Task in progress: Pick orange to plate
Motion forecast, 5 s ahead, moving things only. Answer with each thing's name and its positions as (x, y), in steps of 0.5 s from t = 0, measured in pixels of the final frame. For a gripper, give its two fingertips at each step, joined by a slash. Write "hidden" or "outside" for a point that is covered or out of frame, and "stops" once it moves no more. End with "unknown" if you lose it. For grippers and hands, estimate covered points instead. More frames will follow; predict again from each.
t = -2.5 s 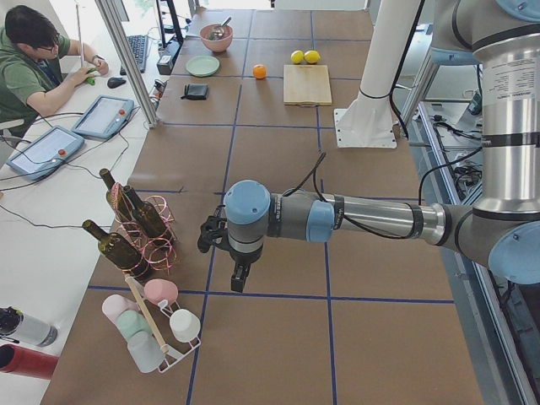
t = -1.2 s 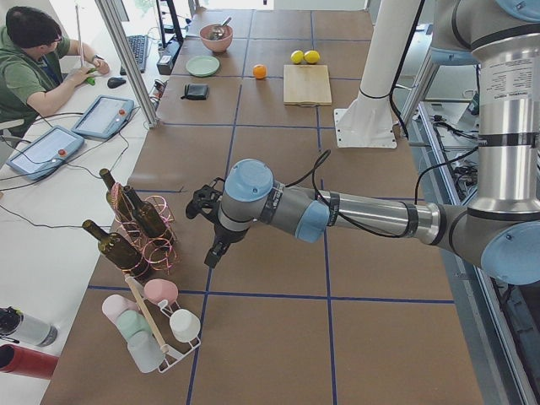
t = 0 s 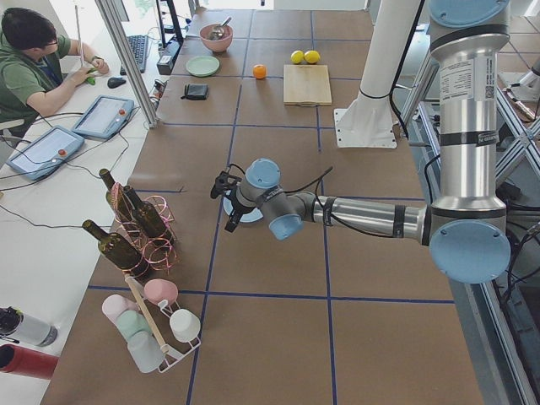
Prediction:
light blue plate: (246, 203) (246, 203) (246, 203) (246, 199) (246, 189) (244, 171) (249, 147) (255, 123) stops
robot's left gripper: (230, 227)/(240, 206) (245, 227)/(248, 208) (252, 228)/(253, 215) (252, 223)/(252, 215) (252, 209)/(252, 208) (246, 190)/(246, 190) (248, 149)/(248, 149) (257, 135)/(257, 135) (254, 140)/(255, 129) (229, 169)/(241, 153) (214, 241)/(231, 219)

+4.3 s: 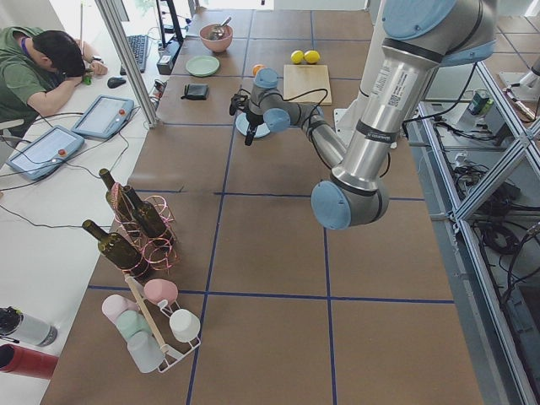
orange: (259, 72) (259, 72) (259, 72) (259, 72) (259, 72) (259, 72) (259, 72) (259, 72) (259, 72) (258, 73) (253, 84)
robot's left gripper: (242, 152)/(249, 136) (210, 207)/(228, 190) (234, 282)/(247, 255) (256, 302)/(264, 272) (254, 300)/(262, 270) stops
robot's right gripper: (262, 6)/outside (261, 6)/outside (262, 7)/(258, 0) (260, 13)/(256, 7) (257, 39)/(253, 33) (258, 63)/(256, 55) (262, 71)/(259, 62) (264, 75)/(260, 65) (261, 79)/(258, 69) (259, 80)/(256, 72) (253, 87)/(251, 80)

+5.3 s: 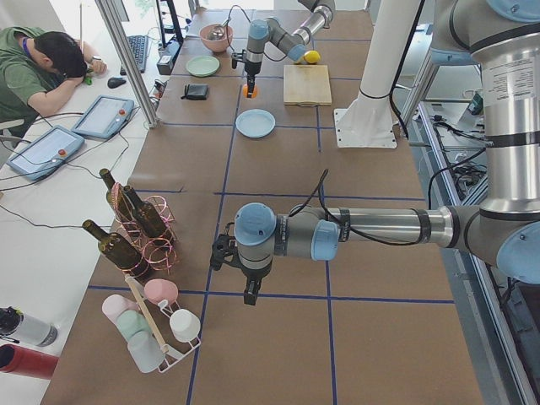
orange: (250, 90) (252, 104) (254, 118) stops
robot's right gripper: (249, 98)/(249, 89) (247, 120)/(248, 111) (252, 127)/(253, 117) (248, 123)/(249, 111) (231, 86)/(230, 76) (227, 41)/(222, 33) (239, 17)/(234, 10) (256, 9)/(253, 2) (266, 10)/(264, 4) (269, 11)/(268, 4) (274, 11)/(272, 5)

